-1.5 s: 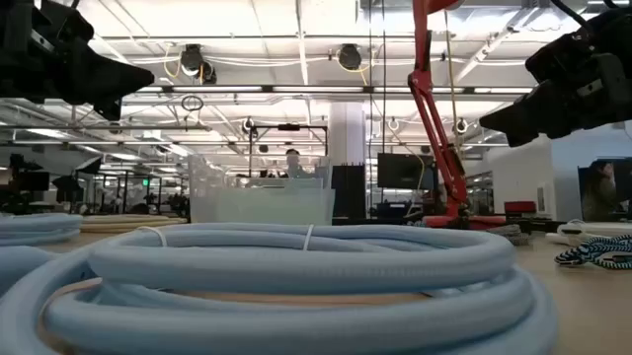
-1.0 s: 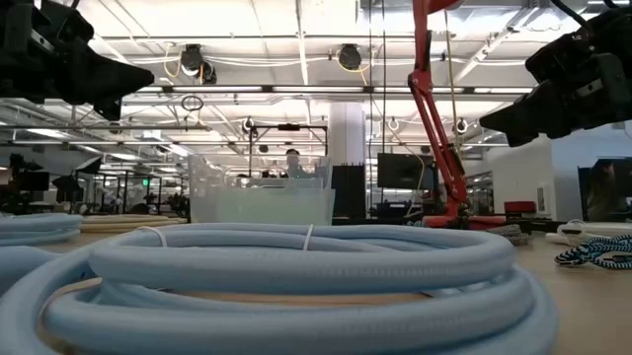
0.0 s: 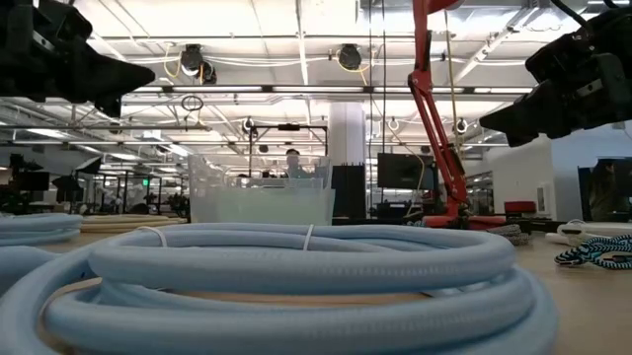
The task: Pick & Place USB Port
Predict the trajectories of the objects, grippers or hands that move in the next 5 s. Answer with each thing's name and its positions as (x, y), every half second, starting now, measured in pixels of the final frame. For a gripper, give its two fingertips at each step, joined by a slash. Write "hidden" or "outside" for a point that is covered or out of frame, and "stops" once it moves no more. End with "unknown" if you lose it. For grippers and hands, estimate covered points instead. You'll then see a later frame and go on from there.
robot's left gripper: (155, 72)/(154, 70) outside outside outside outside outside (243, 10)/(244, 9) (240, 16)/(241, 15) stops
robot's right gripper: (488, 138)/(487, 138) (488, 138)/(487, 138) (480, 69)/(479, 69) (494, 4)/(494, 5) outside (440, 87)/(443, 89) (393, 137)/(399, 135) (405, 170)/(400, 165) (427, 188)/(431, 186) (414, 187)/(415, 185) (408, 209)/(400, 196)

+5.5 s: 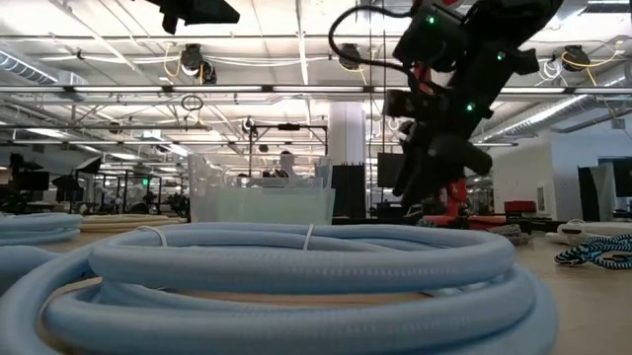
teal braided USB cable bundle: (415, 229) (415, 229) (417, 229) (419, 229) (418, 227) (402, 207) (367, 137) (327, 83) (318, 72) (285, 125) (278, 134)
robot's left gripper: (240, 16)/(241, 15) (240, 13)/(241, 11) (240, 7)/(241, 6) (241, 3)/(242, 1) (241, 3)/(242, 2) (241, 5)/(241, 3) (241, 6)/(241, 4) (240, 6)/(241, 5) (240, 8)/(241, 6) (239, 13)/(240, 11) (238, 17)/(238, 15)
robot's right gripper: (406, 200)/(399, 188) (414, 193)/(429, 192) (420, 199)/(442, 201) (420, 233)/(441, 233) (417, 219)/(426, 219) (406, 208)/(407, 208) (363, 130)/(365, 131) (323, 72)/(324, 74) (318, 65)/(319, 67) (291, 129)/(291, 129) (297, 139)/(297, 138)

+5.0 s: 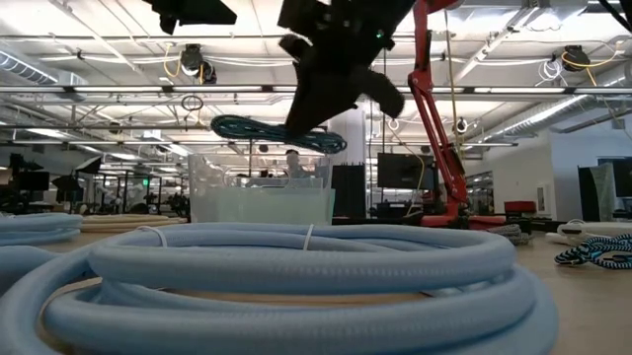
teal braided USB cable bundle: (278, 134) (278, 135) (300, 158) (303, 165) (293, 163) (277, 153) (270, 169) (255, 165) (254, 165) (259, 169) (268, 179)
robot's right gripper: (297, 139)/(297, 138) (297, 138)/(297, 138) (312, 155)/(312, 155) (318, 165)/(318, 165) (309, 163)/(309, 163) (302, 160)/(301, 159) (303, 176)/(298, 173) (273, 163)/(270, 159) (288, 186)/(287, 185) (282, 180)/(281, 178) (293, 187)/(291, 185)

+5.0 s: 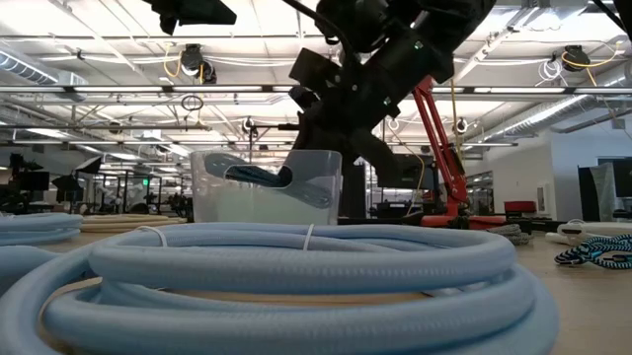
teal braided USB cable bundle: (268, 179) (271, 197) (273, 222) stops
robot's left gripper: (238, 17)/(238, 16) (238, 17)/(238, 16) (237, 18)/(238, 16) (237, 18)/(238, 17) (237, 24)/(238, 23) (261, 89)/(261, 89) (264, 145)/(264, 145) (255, 178)/(255, 178) (253, 199)/(253, 199) (235, 216)/(235, 216) (232, 210)/(232, 210)
robot's right gripper: (293, 187)/(291, 185) (299, 183)/(295, 174) (283, 143)/(279, 122) (293, 35)/(296, 24) (399, 20)/(387, 23) (406, 86)/(402, 89) (411, 123)/(411, 123) (417, 133)/(417, 133) (412, 126)/(412, 126) stops

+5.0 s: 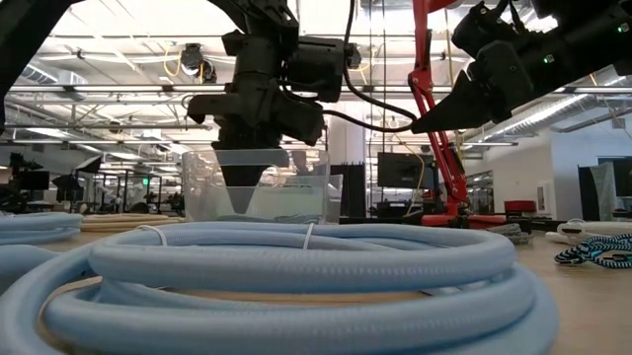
robot's left gripper: (232, 210)/(232, 210) (235, 231)/(235, 231) (271, 212)/(271, 212) (259, 208)/(259, 208) (255, 207)/(255, 207) (259, 208)/(259, 208) (251, 213)/(251, 213) (262, 235)/(262, 235) (276, 232)/(276, 232) (293, 231)/(293, 231) (285, 230)/(285, 230)

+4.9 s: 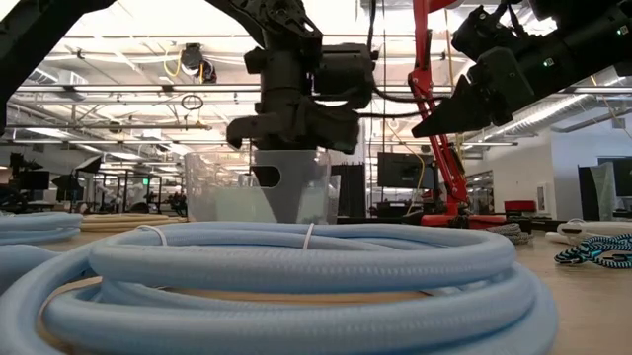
robot's left gripper: (284, 230)/(284, 230) (303, 228)/(303, 228) (296, 156)/(296, 156) (247, 49)/(247, 49) (171, 121)/(171, 121) (144, 131)/(144, 131) (144, 148)/(144, 148) (143, 149)/(145, 149) (150, 148)/(151, 148) (152, 146)/(153, 146) (158, 144)/(159, 143)
robot's right gripper: (415, 132)/(415, 132) (415, 132)/(415, 132) (415, 132)/(415, 132) (416, 133)/(416, 133) (416, 134)/(416, 134) (416, 133)/(416, 133) (416, 135)/(416, 135) (416, 135)/(416, 135) (482, 191)/(481, 190) (584, 183)/(552, 184) (586, 237)/(557, 228)

